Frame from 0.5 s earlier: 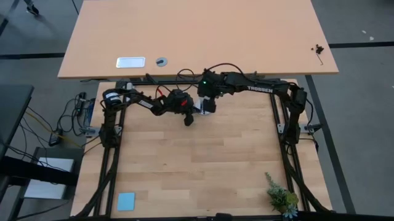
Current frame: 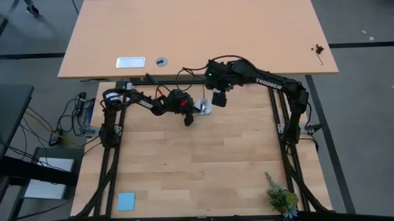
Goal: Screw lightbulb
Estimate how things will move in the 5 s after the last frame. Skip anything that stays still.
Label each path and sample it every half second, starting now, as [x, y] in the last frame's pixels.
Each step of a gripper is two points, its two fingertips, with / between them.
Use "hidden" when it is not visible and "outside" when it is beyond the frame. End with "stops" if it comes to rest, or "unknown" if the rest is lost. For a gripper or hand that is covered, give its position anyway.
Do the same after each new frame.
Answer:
white lightbulb: [217, 88] [220, 95] [224, 103] [228, 108] [231, 106] [230, 106] [225, 108] [223, 109] [221, 110] [224, 109] [228, 107]
robot's left gripper: [199, 112]/[199, 112] [199, 112]/[199, 112] [199, 111]/[199, 111] [199, 111]/[199, 111] [199, 109]/[199, 109] [200, 107]/[200, 107] [201, 105]/[201, 106] [202, 103]/[202, 104] [203, 102]/[203, 103] stops
robot's right gripper: [215, 95]/[218, 84] [220, 109]/[222, 101] [214, 109]/[219, 101] [215, 107]/[221, 99] [219, 102]/[220, 101] [220, 105]/[220, 105] [225, 114]/[225, 114] [232, 123]/[232, 123] [238, 127]/[238, 127] [242, 127]/[242, 127] [245, 126]/[245, 126]

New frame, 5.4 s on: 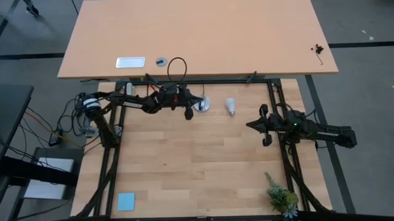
white lightbulb: [231, 106] [227, 108] [222, 110] [223, 109] [224, 108] [226, 107] [229, 106] [228, 106] [225, 108] [222, 110] [221, 110]
robot's left gripper: [202, 99]/[202, 99] [199, 104]/[199, 105] [182, 107]/[182, 107] [171, 111]/[171, 111] [164, 119]/[164, 120] [155, 122]/[155, 122] stops

